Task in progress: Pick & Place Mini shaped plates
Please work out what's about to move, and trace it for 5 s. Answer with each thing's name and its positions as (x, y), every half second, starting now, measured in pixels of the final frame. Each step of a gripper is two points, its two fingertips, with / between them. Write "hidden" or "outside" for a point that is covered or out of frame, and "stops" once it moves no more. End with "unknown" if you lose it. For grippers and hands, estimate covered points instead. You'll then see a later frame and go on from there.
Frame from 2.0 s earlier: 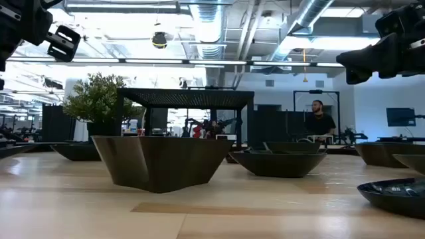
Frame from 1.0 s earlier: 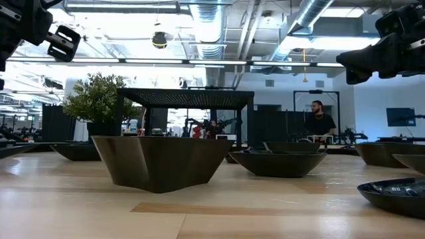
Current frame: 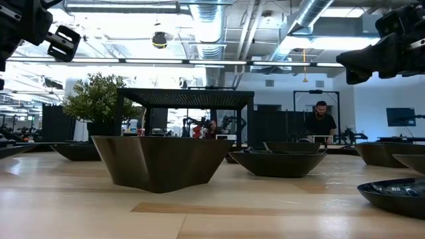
robot's left gripper: outside outside outside outside outside (79, 0)/outside outside (132, 10)/outside (115, 24)/(104, 14) (122, 28)/(111, 19) (144, 52)/(131, 43)
robot's right gripper: (340, 59)/(337, 60) (340, 59)/(337, 60) (340, 59)/(337, 60) (340, 59)/(337, 60) (340, 59)/(337, 60) (340, 59)/(337, 60) (340, 59)/(337, 60) (340, 59)/(337, 60) (340, 59)/(337, 60) (340, 52)/(338, 55) (333, 29)/(331, 32)

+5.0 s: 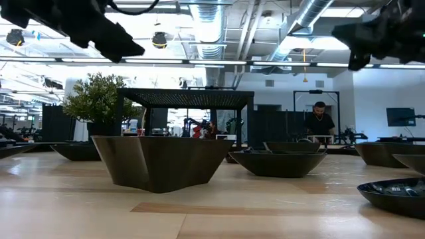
black square mini plate: (292, 152) (292, 152) (292, 152) (292, 152) (293, 152) (284, 138) (258, 103) (231, 68) (218, 58) (225, 84) (225, 84)
robot's left gripper: (144, 52)/(131, 43) (152, 49)/(144, 41) (156, 44)/(150, 35) stops
robot's right gripper: (333, 29)/(331, 32) (329, 16)/(323, 26) (275, 54)/(270, 61) (280, 124)/(279, 127) (285, 144)/(285, 145) (292, 164)/(290, 163) (280, 143)/(280, 143) (234, 90)/(234, 90) (212, 46)/(212, 46) (218, 74)/(218, 74) (221, 64)/(221, 62)

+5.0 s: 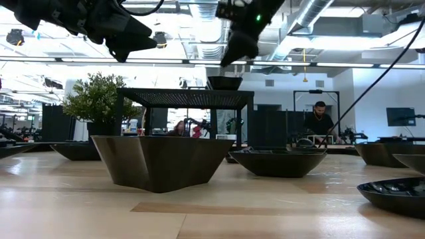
black square mini plate: (391, 155) (391, 155) (391, 155) (391, 155) (391, 155) (391, 155) (391, 155) (367, 133) (240, 23) (231, 51) (229, 66)
robot's right gripper: (221, 64)/(221, 62) (282, 53)/(280, 53) (401, 78)/(393, 80) (423, 134)/(408, 130) (394, 147)/(387, 141) (390, 152)/(383, 147) (395, 160)/(391, 157) (353, 123)/(353, 123) (229, 17)/(229, 17) (222, 42)/(222, 42) (219, 66)/(219, 66)

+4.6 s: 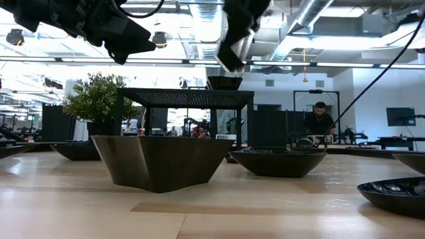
black square mini plate: (230, 56) (229, 68) (227, 80) (227, 82) (227, 82) hidden hidden hidden hidden (227, 82) (227, 82)
black square mini plate: hidden hidden hidden hidden hidden hidden hidden hidden hidden (212, 61) (225, 64)
robot's right gripper: (222, 51)/(222, 51) (219, 65)/(219, 65) (213, 51)/(214, 51) (206, 39)/(206, 40) (194, 73)/(196, 76) (183, 129)/(185, 128) (188, 144)/(190, 143) (193, 155)/(193, 154) (184, 127)/(184, 127) (215, 31)/(215, 31) (224, 64)/(224, 64)

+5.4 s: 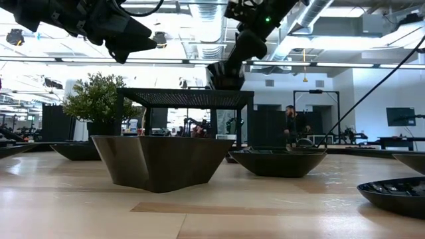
black square mini plate: (225, 71) (226, 72) (228, 79) stops
black square mini plate: (163, 162) (163, 162) (163, 162) (163, 162) (163, 162) (163, 162) (163, 159) (165, 144) (167, 99) (162, 80) (158, 88)
robot's left gripper: (155, 45)/(150, 35) (155, 45)/(150, 34) (156, 43)/(151, 32) (149, 26)/(138, 11) (122, 7)/outside (81, 108)/(18, 93) (103, 147)/(53, 144) (124, 150)/(99, 151) (126, 114)/(125, 114) (119, 83)/(118, 83) (116, 90)/(115, 90)
robot's right gripper: (225, 66)/(225, 64) (225, 60)/(225, 56) (232, 68)/(232, 64) outside (274, 55)/(273, 59) (254, 48)/(255, 53) (256, 49)/(255, 53) (256, 48)/(255, 53) (251, 43)/(251, 48) (208, 2)/(202, 15) (170, 41)/(163, 58)

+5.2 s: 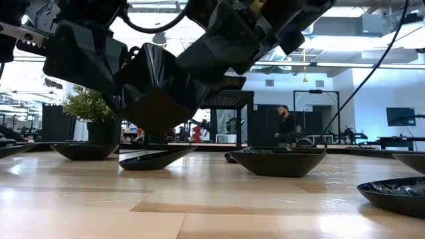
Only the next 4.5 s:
black square mini plate: (158, 90) (164, 96) (171, 101) (180, 103) (202, 87) (223, 71) (230, 66) (226, 69) (228, 75) (229, 81)
robot's left gripper: (115, 90)/(115, 90) (118, 90)/(117, 89) (137, 85)/(131, 84) (159, 40)/(147, 36) outside (134, 6)/(125, 0) stops
robot's right gripper: (176, 61)/(168, 77) (174, 64)/(170, 72) (172, 70)/(172, 71) (167, 74)/(167, 74) (198, 34)/(198, 34) (221, 41)/(221, 41) (218, 61)/(218, 61) (216, 62)/(216, 62) (221, 67)/(222, 65) (221, 44)/(221, 42)

